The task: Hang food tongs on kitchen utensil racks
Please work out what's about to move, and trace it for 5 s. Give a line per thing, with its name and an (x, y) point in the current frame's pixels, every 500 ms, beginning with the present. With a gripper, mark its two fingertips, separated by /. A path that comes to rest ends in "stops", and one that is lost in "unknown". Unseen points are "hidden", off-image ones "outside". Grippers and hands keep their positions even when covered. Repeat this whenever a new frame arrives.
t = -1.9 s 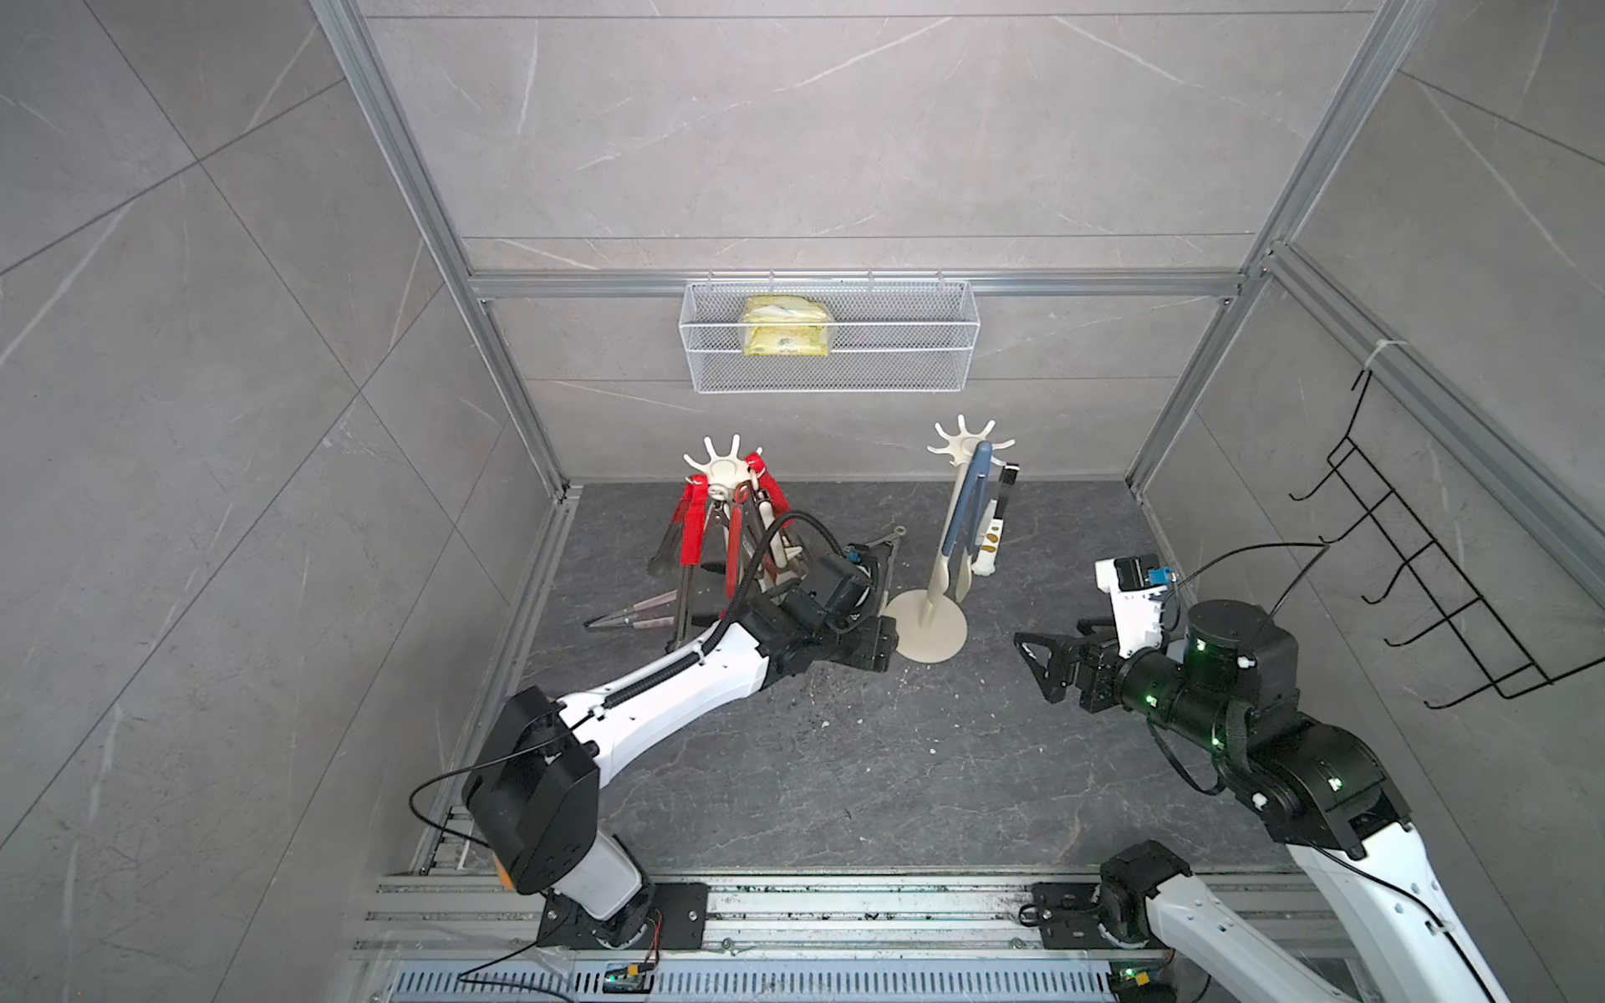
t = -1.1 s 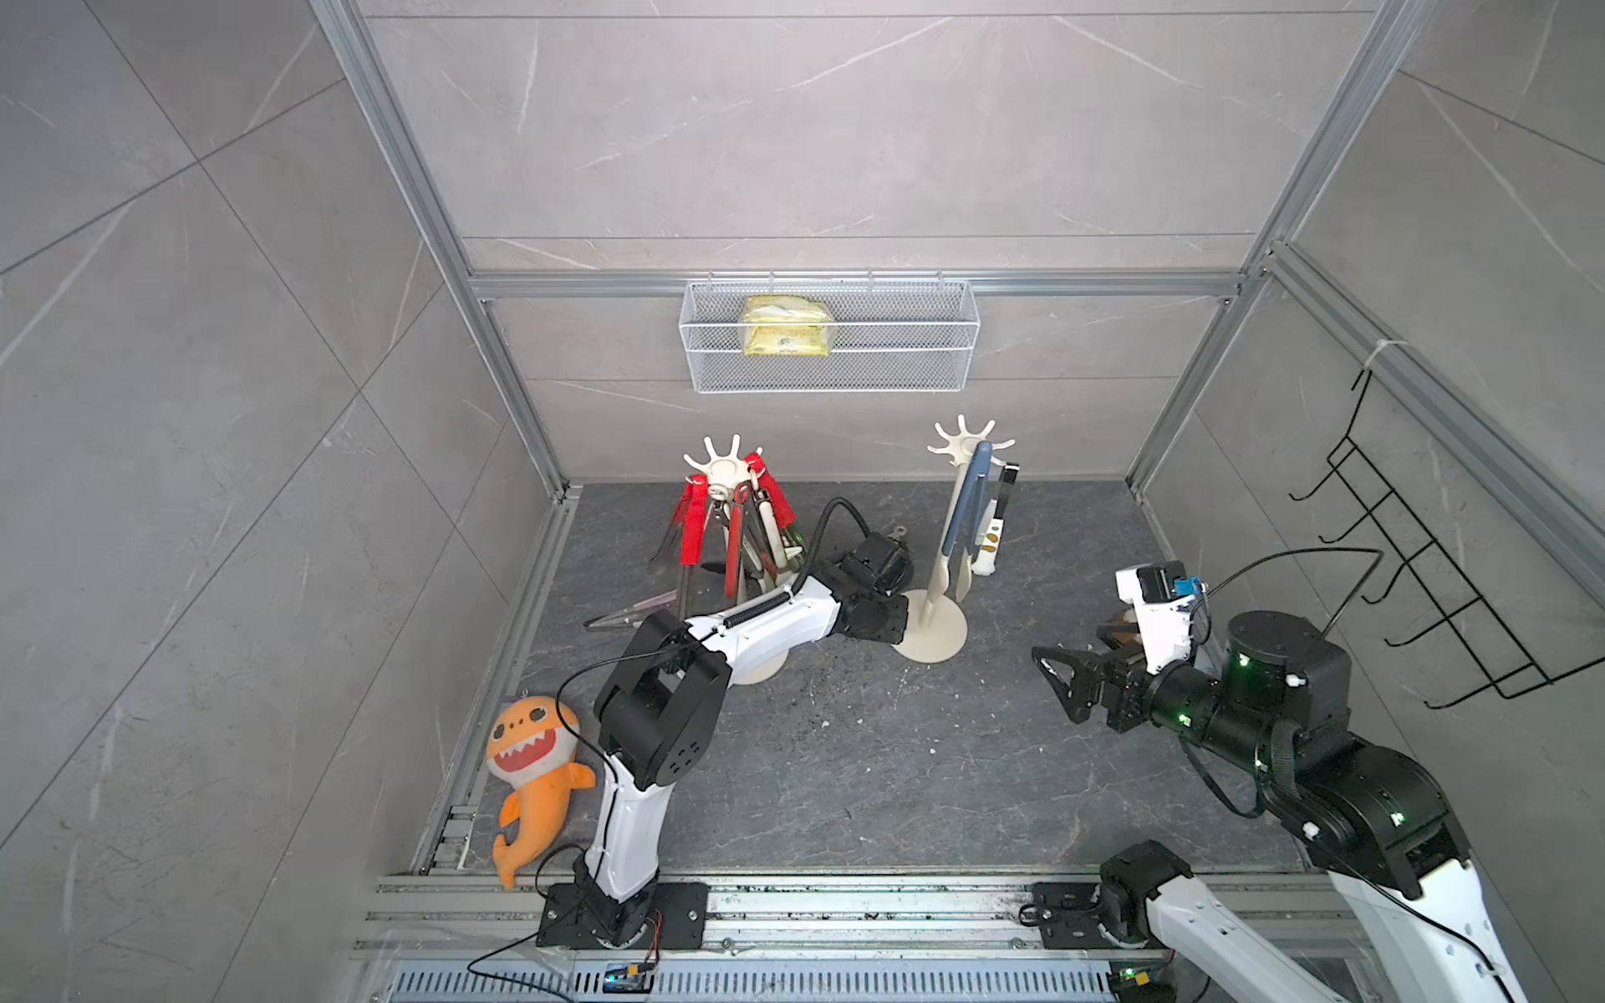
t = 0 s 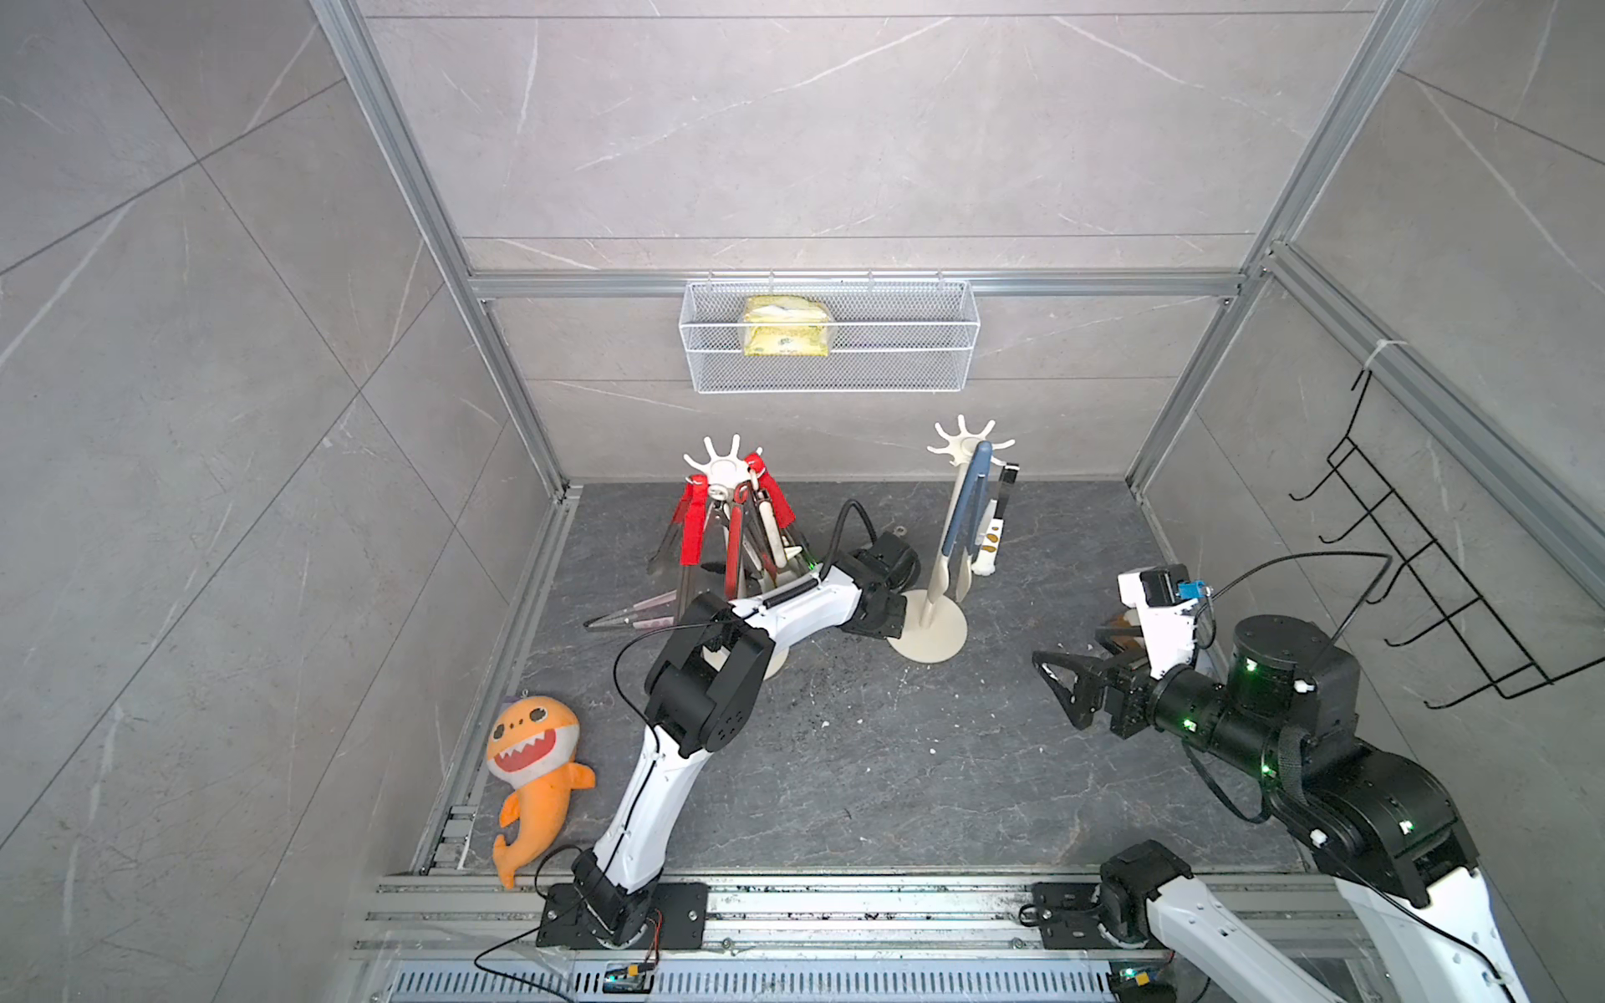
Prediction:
long steel tongs with pale tips: (860, 572) (860, 572) (861, 586) (863, 603) (865, 610) (865, 616) (868, 634) (869, 658) (865, 670) (864, 649) (873, 603)
robot's left gripper: (875, 623)/(881, 624) (876, 626)/(877, 626) (872, 652)/(873, 652) (878, 666)/(880, 667) (879, 680)/(880, 680) (880, 687)/(881, 687) (882, 712)/(883, 712) (890, 735)/(891, 735) (877, 757)/(879, 758) (864, 759)/(865, 759) (861, 724)/(863, 725)
robot's right gripper: (1033, 655)/(1092, 631) (1034, 656)/(1093, 632) (1030, 652)/(1089, 628) (1024, 645)/(1083, 622) (1019, 640)/(1078, 618) (1013, 637)/(1072, 615) (1014, 635)/(1072, 614) (1011, 634)/(1070, 613) (1006, 623)/(1066, 601) (998, 612)/(1057, 591) (999, 606)/(1058, 585)

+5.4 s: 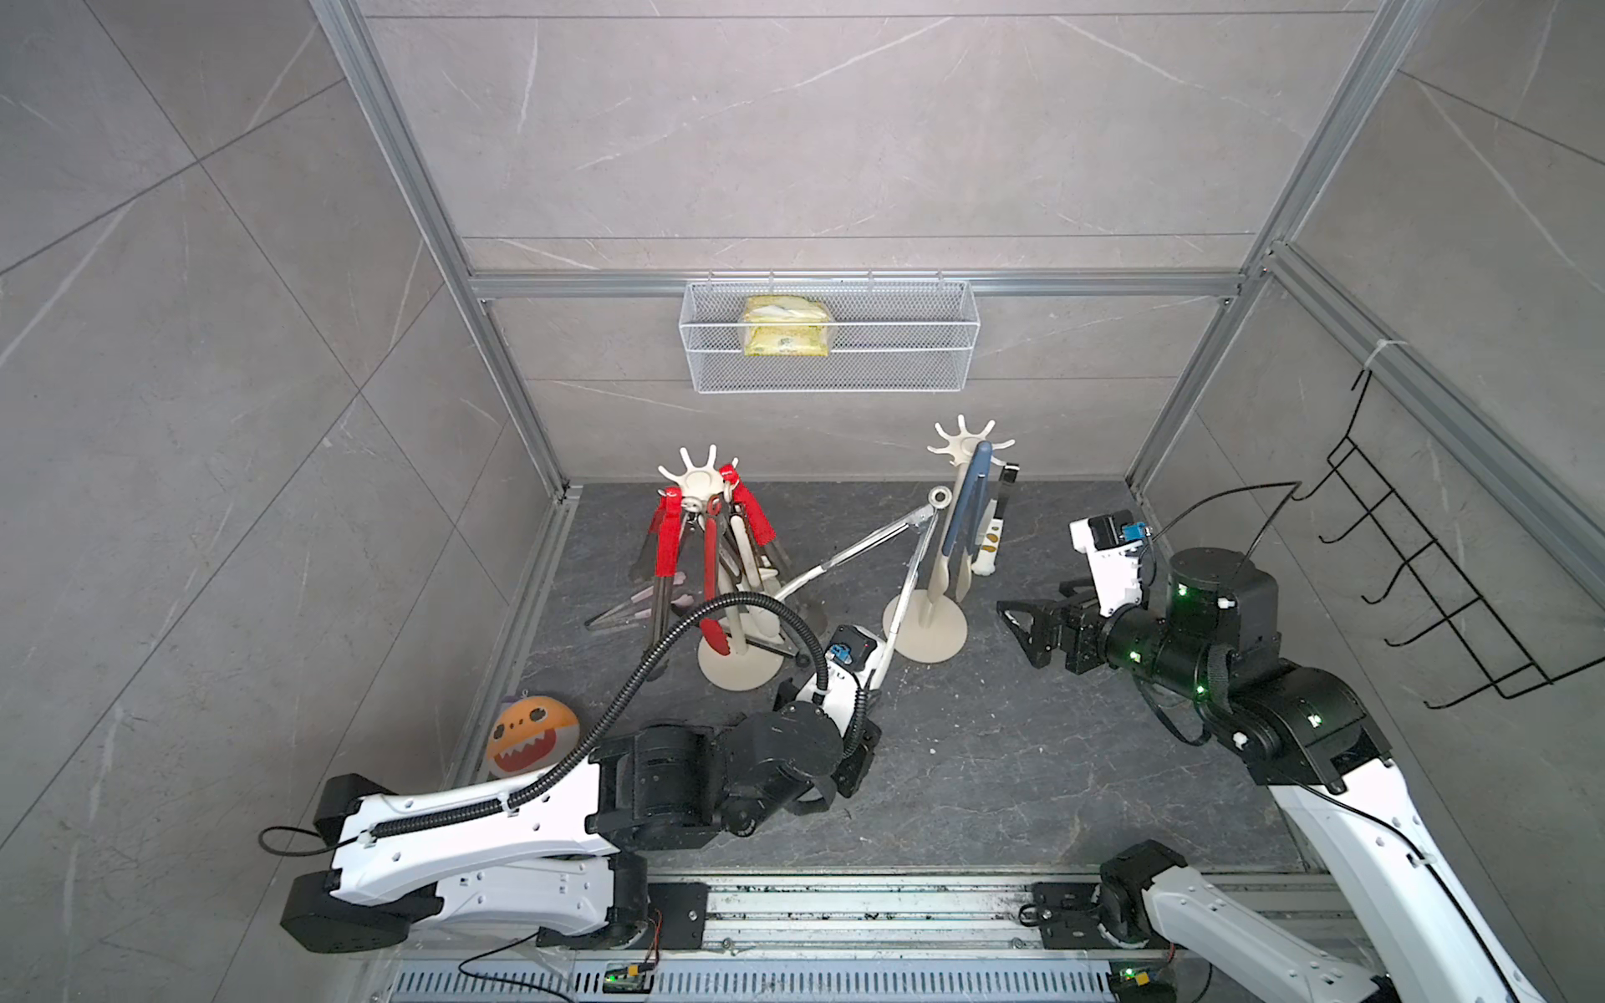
long steel tongs with pale tips: (880, 567) (882, 541) (888, 532) (893, 532) (893, 529) (907, 524) (920, 519) stops
robot's left gripper: (873, 695)/(874, 696) (879, 656)/(881, 657) (888, 655)/(889, 656) (891, 650)/(892, 651) (892, 644)/(894, 645) (881, 638)/(899, 648) (842, 630)/(893, 655) (762, 652)/(836, 671) (712, 658)/(787, 672) (683, 662)/(758, 676) (666, 670)/(739, 685)
robot's right gripper: (999, 605)/(1058, 584) (998, 605)/(1057, 584) (1000, 605)/(1059, 583) (1000, 605)/(1061, 582) (1001, 604)/(1062, 582) (1002, 604)/(1063, 582) (999, 606)/(1059, 584) (968, 652)/(1014, 634) (917, 726)/(952, 710) (841, 743)/(873, 738) (814, 710)/(841, 717)

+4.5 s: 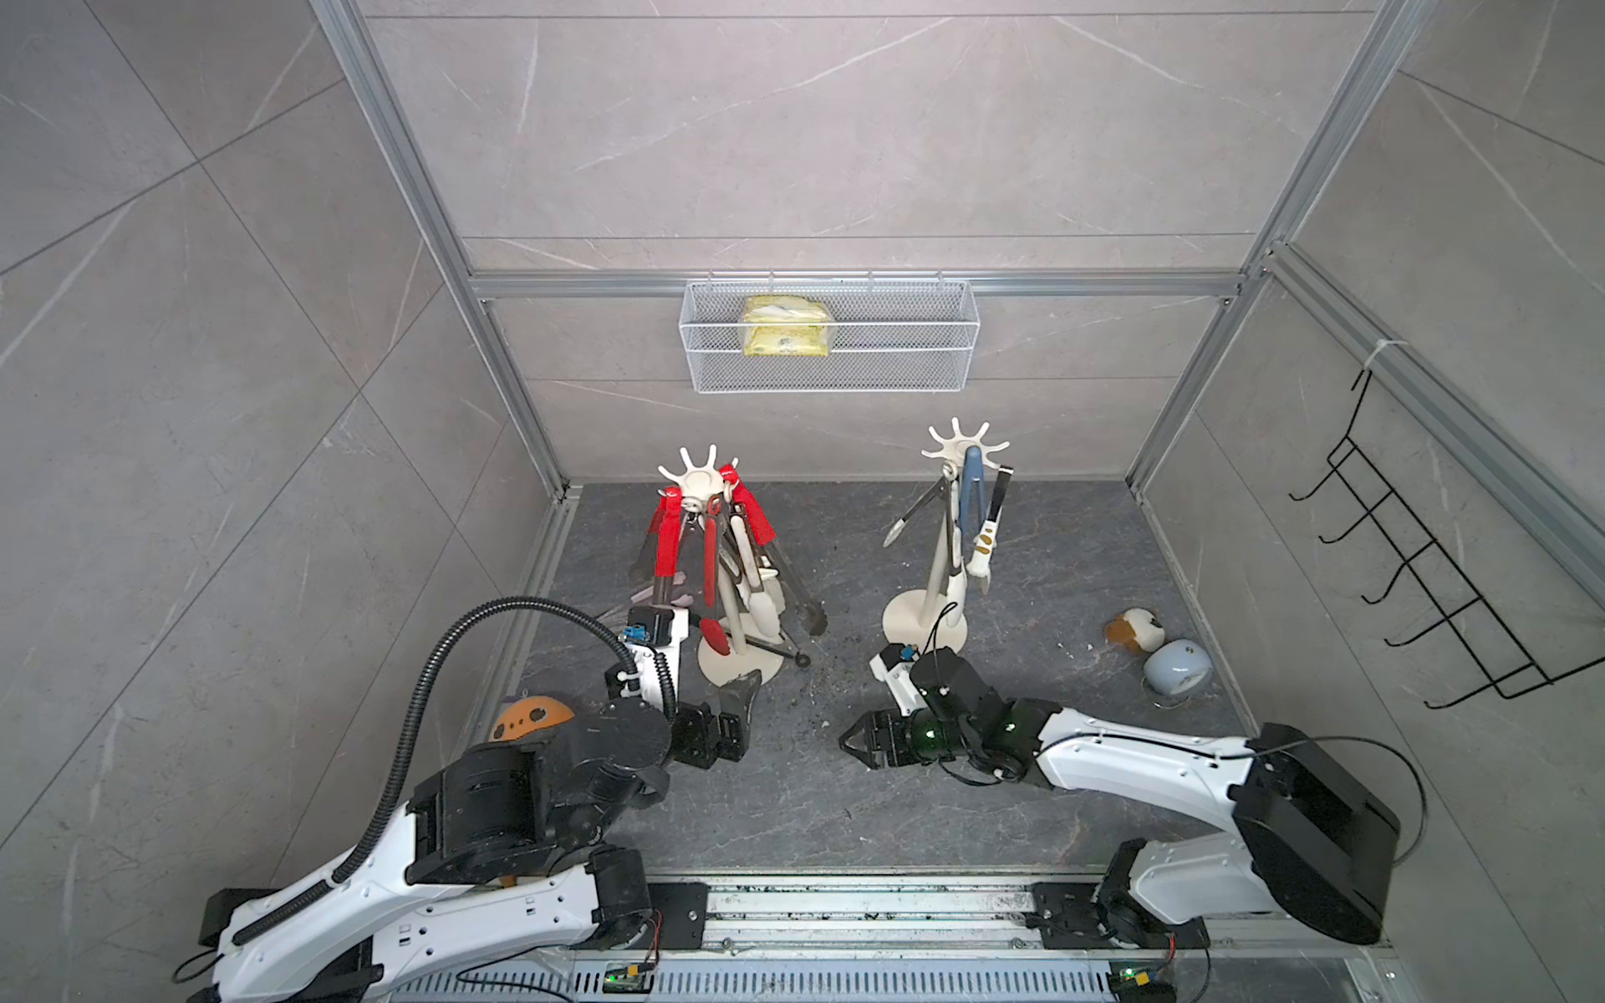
robot's left gripper: (683, 662)/(758, 676) (666, 670)/(739, 685) (654, 674)/(727, 689) stops
robot's right gripper: (841, 743)/(873, 738) (814, 710)/(841, 717) (817, 654)/(838, 668) (799, 630)/(812, 645) (806, 635)/(809, 641) (794, 638)/(795, 641) (786, 637)/(787, 639) (775, 643)/(776, 645) (778, 632)/(779, 634) (795, 646)/(795, 647) (833, 687)/(834, 688)

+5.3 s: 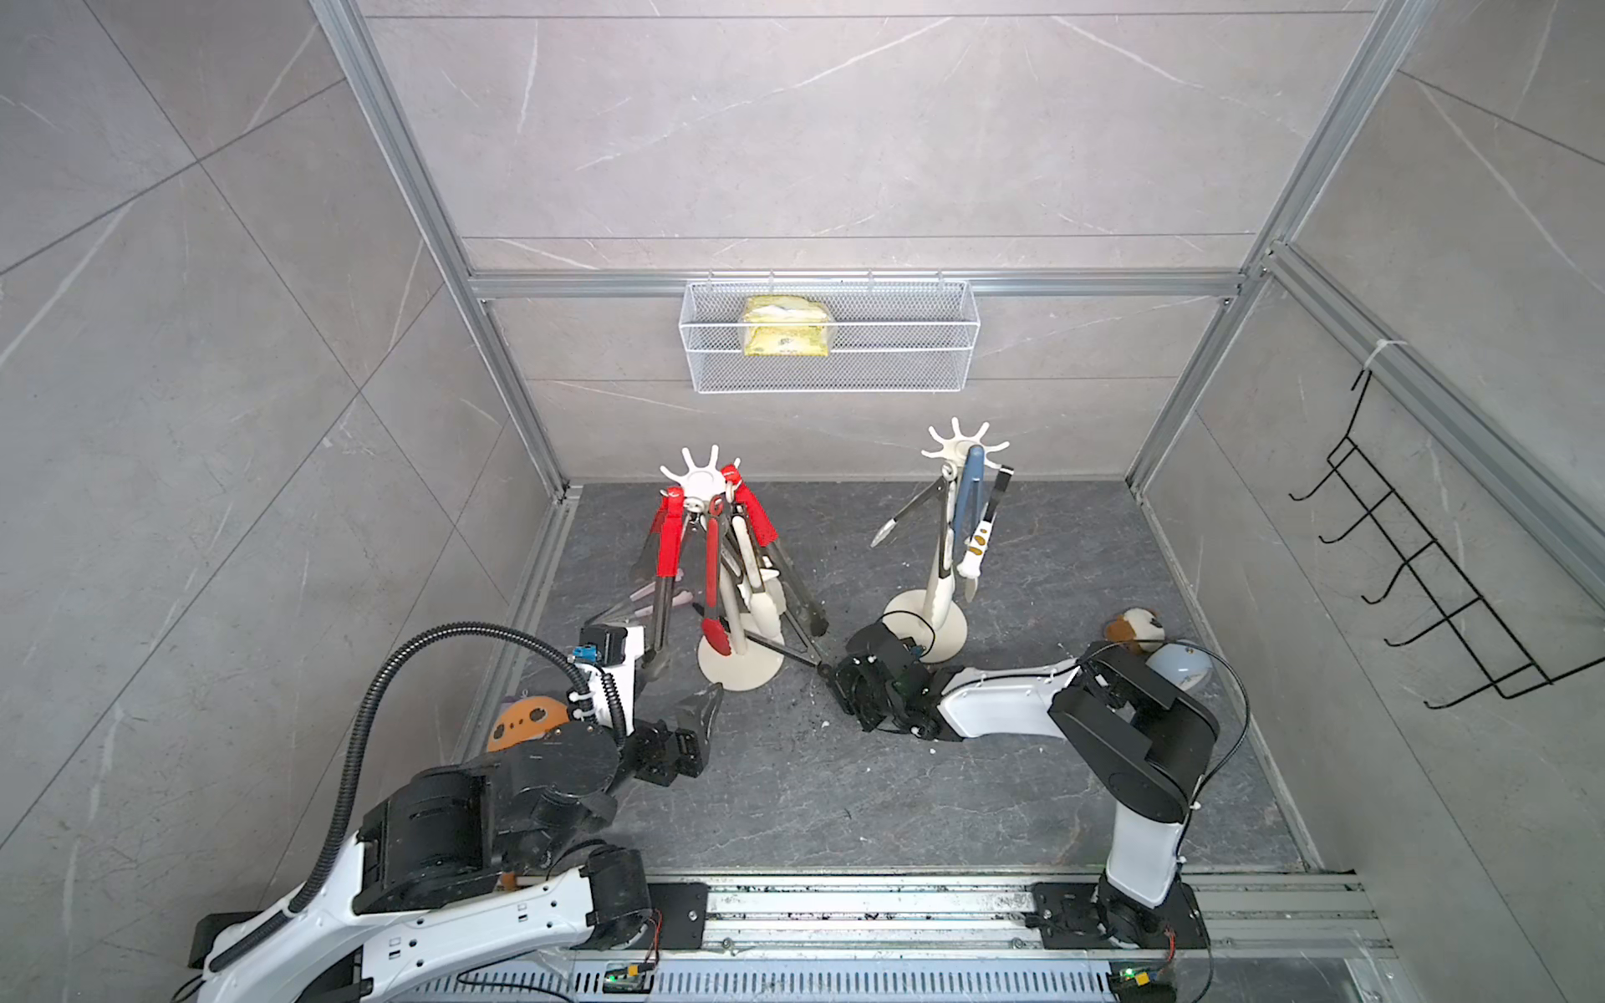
black-tipped steel tongs: (770, 629) (765, 627) (765, 627) (770, 629) (776, 633) (780, 634) (780, 634) (780, 634) (794, 641) (830, 657) (859, 666)
cream utensil rack with red tongs: (720, 567) (720, 567) (720, 567) (720, 567) (720, 567) (720, 567) (720, 567) (720, 567) (728, 570) (747, 579) (759, 582)
robot's left gripper: (651, 677)/(721, 689) (652, 678)/(722, 690) (649, 680)/(719, 692) (646, 678)/(717, 689) (655, 675)/(727, 688) (658, 672)/(729, 685) (655, 673)/(727, 685) (654, 673)/(725, 685) (654, 672)/(725, 685) (665, 670)/(738, 685) (677, 656)/(752, 675)
robot's right gripper: (829, 683)/(830, 685) (790, 641)/(791, 643) (794, 640)/(795, 642) (805, 646)/(806, 648) (846, 672)/(847, 673) (824, 642)/(824, 643) (800, 636)/(801, 637) (812, 648)/(813, 649) (825, 657)/(826, 657) (874, 684)/(875, 684) (904, 693)/(906, 694)

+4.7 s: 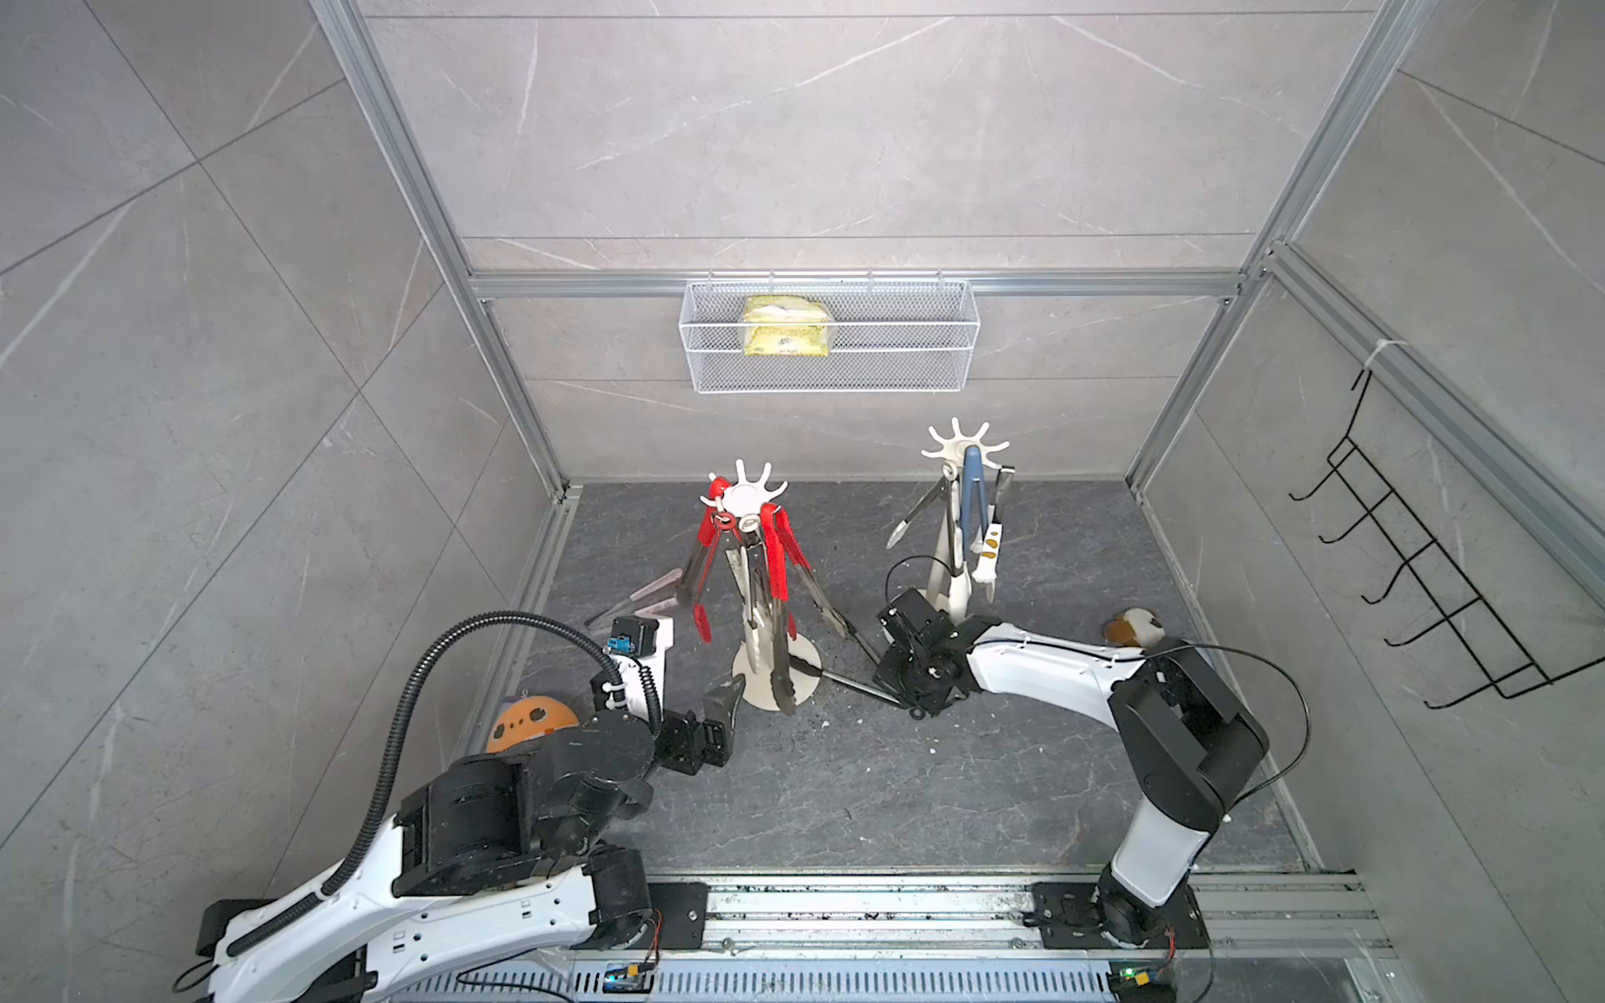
black-tipped steel tongs: (848, 664) (867, 668) (886, 675) (891, 675) (894, 678) (895, 680) (895, 680) (895, 680) (894, 678) (888, 675) (883, 667)
small white-tipped tongs: (993, 534) (995, 534) (1000, 534) (986, 532) (977, 532) hidden hidden hidden (921, 593) (913, 609) (915, 609)
robot's left gripper: (670, 665)/(743, 681) (690, 652)/(765, 678) (788, 642)/(842, 710) (861, 670)/(893, 741) (888, 662)/(919, 723) (891, 655)/(927, 709) (893, 658)/(932, 706) (879, 647)/(921, 695) (866, 648)/(908, 694) (848, 654)/(889, 697) (838, 655)/(879, 694)
robot's right gripper: (893, 691)/(894, 692) (922, 695)/(923, 695) (951, 685)/(961, 688) (965, 710)/(987, 713) (969, 710)/(994, 714) (978, 684)/(999, 694) (968, 704)/(987, 715) (960, 687)/(972, 703) (969, 717)/(970, 718) (966, 712)/(967, 713) (949, 647)/(949, 648)

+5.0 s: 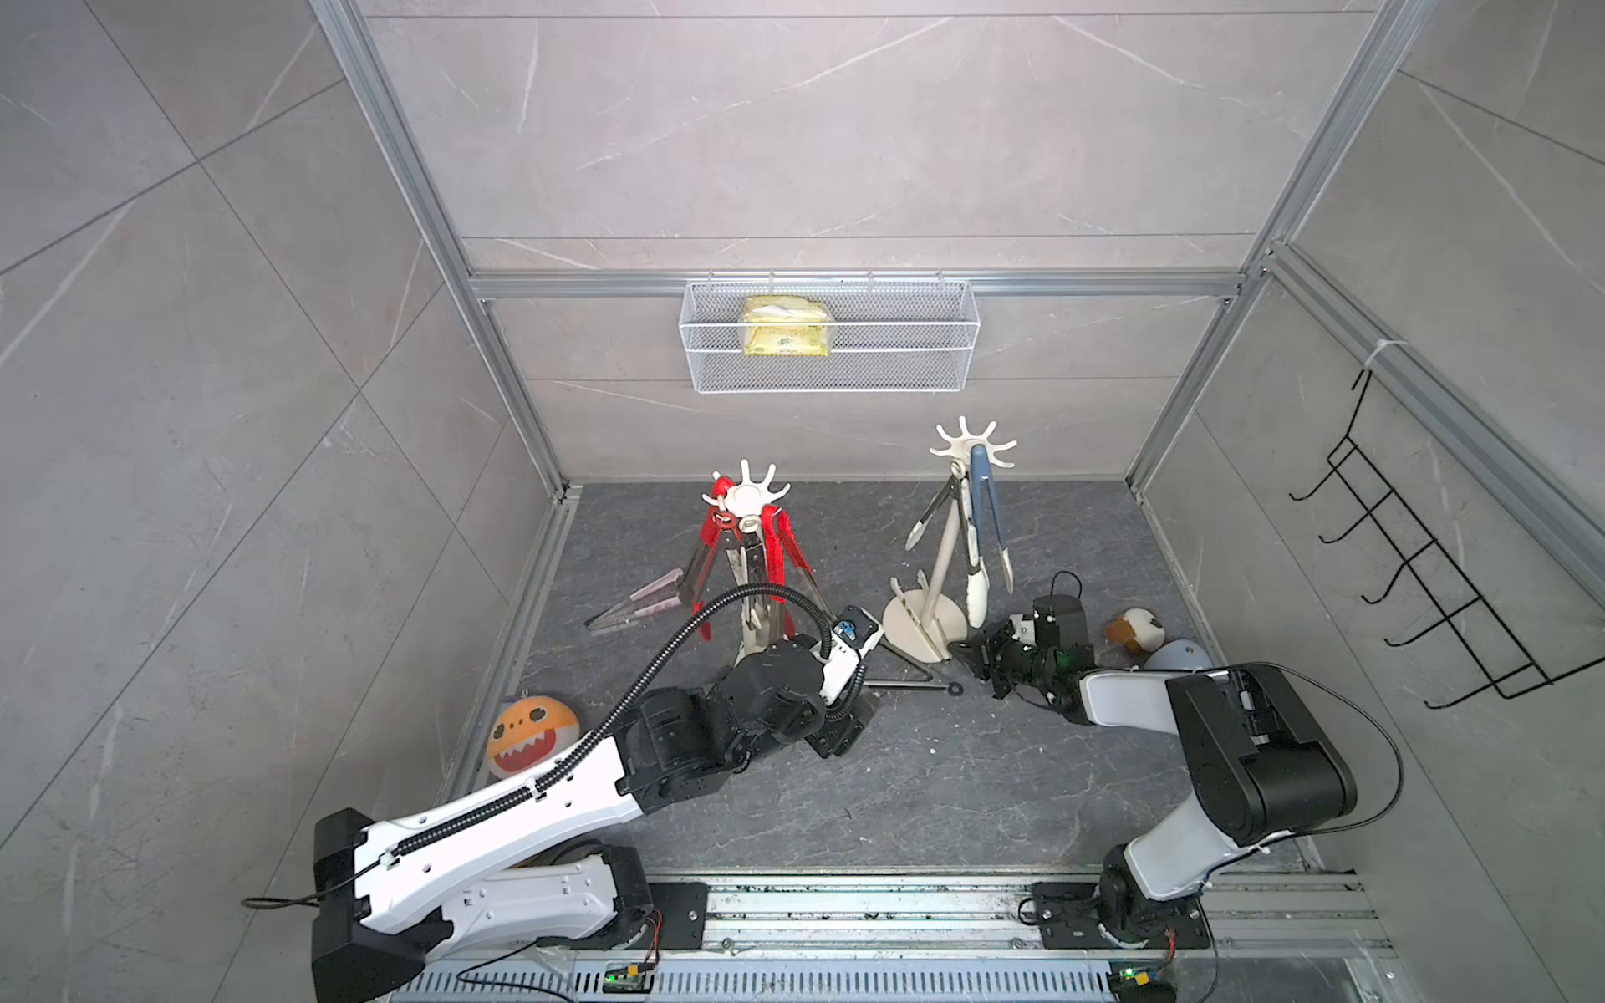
small white-tipped tongs: (915, 609) (915, 609) (915, 611) (942, 646) (967, 667) (972, 657) (977, 646) (980, 634) (980, 632) (985, 630) (996, 633)
robot's left gripper: (838, 655)/(879, 694) (831, 656)/(872, 693) (824, 660)/(864, 695) (816, 662)/(855, 694) (801, 665)/(838, 695) (799, 666)/(841, 701) (800, 649)/(849, 690) (792, 653)/(842, 694) (788, 654)/(838, 695) (772, 660)/(822, 698) (770, 663)/(819, 700)
robot's right gripper: (949, 647)/(949, 648) (945, 629)/(946, 630) (939, 641)/(939, 642) (957, 663)/(957, 664) (1017, 716)/(1018, 717) (1031, 720)/(1032, 722) (1014, 736)/(1017, 739) (1021, 612)/(1037, 628) (1000, 638)/(1021, 660) (995, 626)/(1013, 645) (1009, 635)/(1011, 637)

